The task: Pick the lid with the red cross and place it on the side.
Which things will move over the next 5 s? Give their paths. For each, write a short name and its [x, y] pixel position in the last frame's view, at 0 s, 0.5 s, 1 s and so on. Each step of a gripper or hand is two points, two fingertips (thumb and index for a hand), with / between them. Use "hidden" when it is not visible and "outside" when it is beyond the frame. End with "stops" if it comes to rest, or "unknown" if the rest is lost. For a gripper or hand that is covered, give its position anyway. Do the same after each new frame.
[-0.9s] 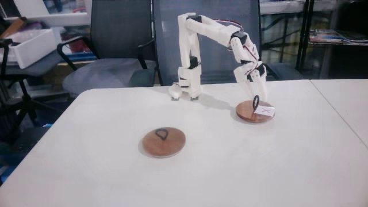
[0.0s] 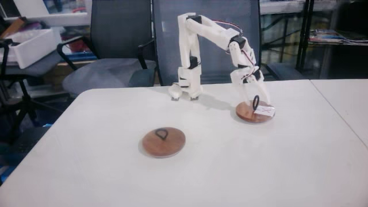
white robot gripper: [248, 105]/[269, 103] [242, 98]/[264, 98] [234, 90]/[255, 89] [221, 77]/[239, 73] [200, 71]/[210, 68] [171, 73]/[169, 73] [169, 88]/[167, 90] [169, 102]/[167, 105] [167, 107]/[165, 110] stops
human hand: outside outside outside outside outside outside outside outside outside [3, 143]/[16, 139] [4, 149]/[24, 141]

